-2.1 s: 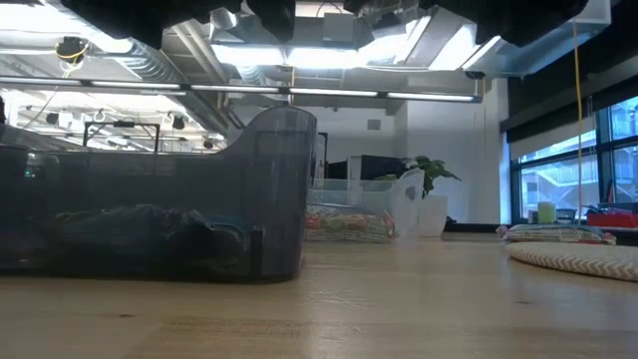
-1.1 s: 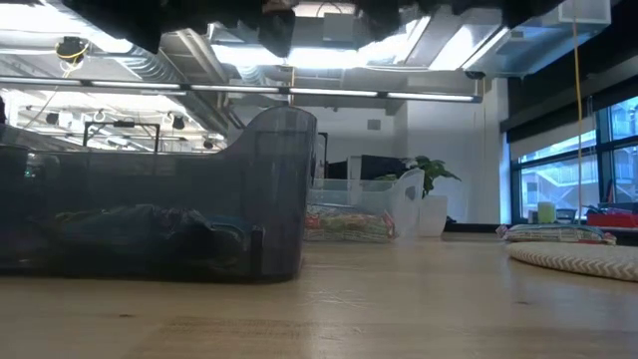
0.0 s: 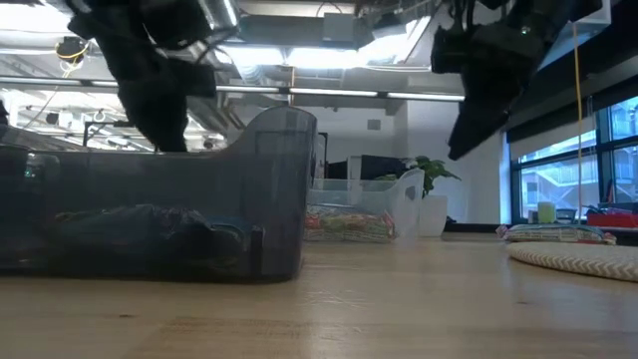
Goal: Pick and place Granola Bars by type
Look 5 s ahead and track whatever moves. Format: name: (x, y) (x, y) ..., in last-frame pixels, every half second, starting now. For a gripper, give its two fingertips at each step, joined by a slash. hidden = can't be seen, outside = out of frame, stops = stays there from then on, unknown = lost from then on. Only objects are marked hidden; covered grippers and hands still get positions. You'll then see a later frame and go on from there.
green and red wrapped granola bar: (556, 234) (556, 234) (556, 234) (556, 234) (553, 234) (510, 206) (418, 139) (364, 128) (352, 186) (350, 215) (351, 220)
robot's left gripper: (191, 170)/(191, 170) (183, 201)/(183, 202) (179, 203)/(178, 204) (171, 205)/(168, 207) (202, 158)/(200, 154) (226, 128)/(220, 122) (230, 105)/(223, 97) (217, 75)/(209, 62) (199, 85)/(190, 73) (186, 79)/(176, 66) (166, 74)/(157, 61)
robot's right gripper: (451, 148)/(451, 159) (495, 178)/(499, 178) (540, 209)/(547, 201) (558, 244)/(564, 236) (561, 248)/(565, 244) (529, 229)/(531, 228) (407, 126)/(409, 129) (363, 146)/(365, 148) (360, 184)/(362, 184) (379, 148)/(381, 151) (448, 102)/(446, 112)

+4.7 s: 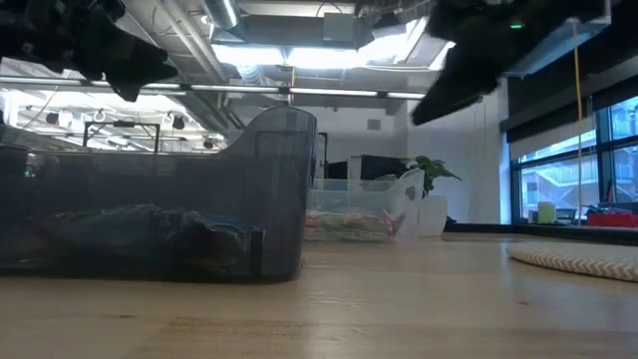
robot's left gripper: (177, 73)/(167, 59) (165, 79)/(156, 65) (168, 96)/(160, 83) stops
robot's right gripper: (409, 120)/(410, 124) (460, 92)/(456, 104) (485, 84)/(479, 99) (504, 75)/(494, 92) (512, 84)/(502, 99) stops

